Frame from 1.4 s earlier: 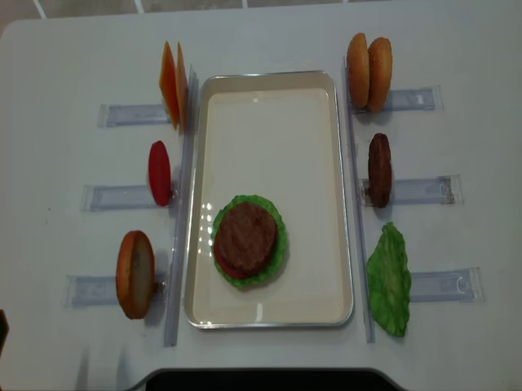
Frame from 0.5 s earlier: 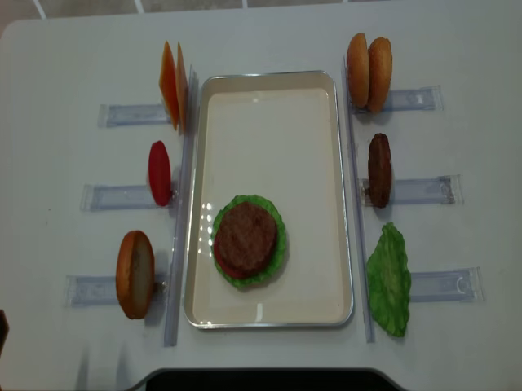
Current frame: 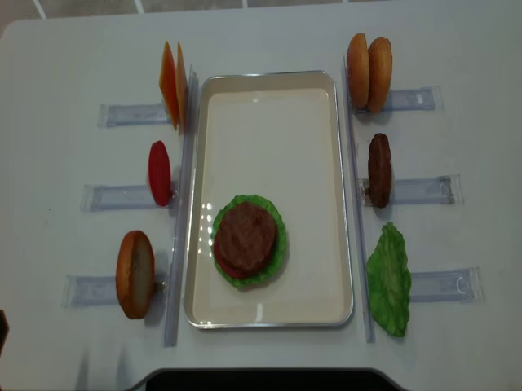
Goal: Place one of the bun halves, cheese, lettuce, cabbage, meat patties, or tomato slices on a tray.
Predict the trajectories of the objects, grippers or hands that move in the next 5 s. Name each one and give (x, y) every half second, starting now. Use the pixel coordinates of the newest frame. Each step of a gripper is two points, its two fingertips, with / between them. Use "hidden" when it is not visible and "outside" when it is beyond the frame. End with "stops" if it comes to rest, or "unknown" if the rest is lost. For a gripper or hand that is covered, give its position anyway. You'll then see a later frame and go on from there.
black robot gripper: outside outside outside (53, 81)/(86, 79) (70, 70)/(112, 70) (167, 61)/(210, 63) (163, 66)/(205, 68) (155, 72)/(196, 74) (162, 76)/(202, 77) (165, 74)/(204, 75) (169, 77)/(204, 79)

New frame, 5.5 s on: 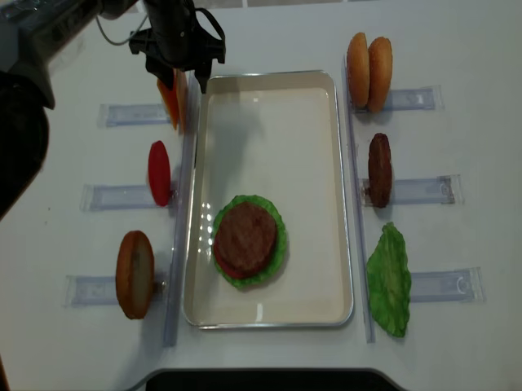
orange cheese slice: (181, 87) (180, 88) (179, 89) (179, 90) (180, 52) (161, 48) (127, 136) (144, 183) (180, 195) (217, 207) (230, 213)
black robot gripper: (170, 90)/(204, 93) (172, 88)/(196, 91) (173, 87)/(189, 89) (174, 86)/(181, 87) (174, 45)/(181, 47) (153, 41)/(160, 42) (118, 132)/(125, 132) (135, 182)/(142, 180) (169, 195)/(175, 193) (203, 208)/(208, 205) (217, 215)/(221, 211)

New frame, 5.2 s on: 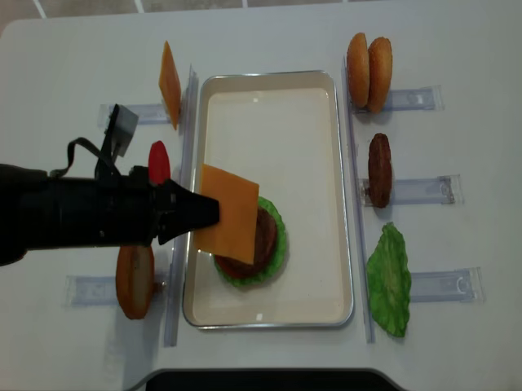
orange cheese slice: (228, 214) (228, 213) (231, 209) (236, 211) (238, 218) (236, 223) (236, 225) (232, 233) (230, 243) (228, 243) (226, 239)
black robot gripper: (215, 215)/(219, 211) (215, 215)/(219, 211) (218, 211)/(222, 207) (223, 213)/(227, 209) (226, 220)/(230, 215) (224, 225)/(228, 220) (224, 226)/(228, 222) (222, 236)/(233, 220) (219, 250)/(231, 231) (217, 250)/(230, 227) (213, 241)/(230, 213)

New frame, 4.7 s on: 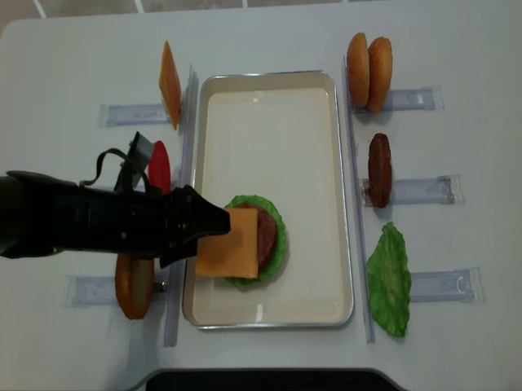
orange cheese slice: (228, 243) (225, 237) (224, 239) (224, 237) (223, 238) (221, 237) (232, 236) stops
black robot gripper: (215, 248)/(230, 223) (211, 236)/(230, 206) (208, 243)/(227, 214) (204, 234)/(226, 206) (200, 236)/(224, 211) (193, 227)/(218, 205) (203, 221)/(232, 207) (195, 227)/(226, 216) (162, 203)/(197, 201) (89, 168)/(128, 174) (33, 183)/(74, 185)

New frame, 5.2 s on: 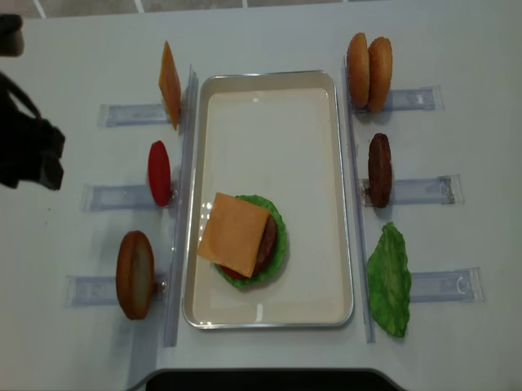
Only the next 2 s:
black robot gripper: (16, 187)/(57, 189) (7, 262)/(34, 260) (0, 319)/(16, 314) outside outside

